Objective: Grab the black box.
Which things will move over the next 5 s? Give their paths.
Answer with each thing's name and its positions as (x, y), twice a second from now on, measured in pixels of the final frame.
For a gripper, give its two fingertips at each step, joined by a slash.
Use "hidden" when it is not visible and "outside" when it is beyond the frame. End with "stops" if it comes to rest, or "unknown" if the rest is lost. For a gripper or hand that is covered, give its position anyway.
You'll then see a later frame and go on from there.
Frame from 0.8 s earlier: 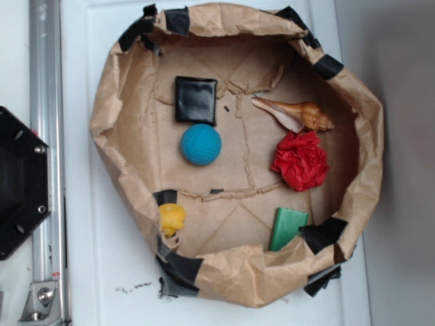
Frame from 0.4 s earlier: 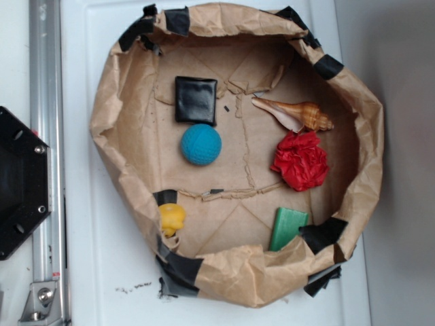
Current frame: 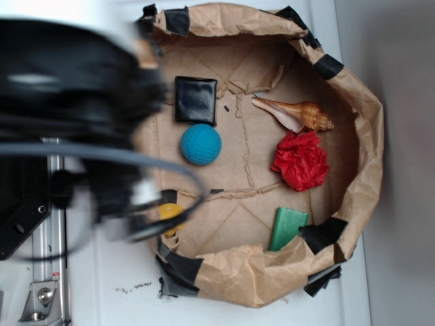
blue ball: (201, 144) (201, 144) (201, 144) (201, 144) (201, 144) (201, 144) (200, 145) (197, 148) (189, 150) (188, 141) (190, 132)
gripper: (95, 129)/(148, 122) (157, 102)/(210, 100) (183, 98)/(235, 97) (203, 101)/(251, 94) (175, 87)/(226, 77) (175, 88)/(226, 78) (178, 92)/(227, 88) (186, 100)/(232, 112) (181, 103)/(222, 118) (198, 135)/(235, 125) (224, 170)/(260, 137)

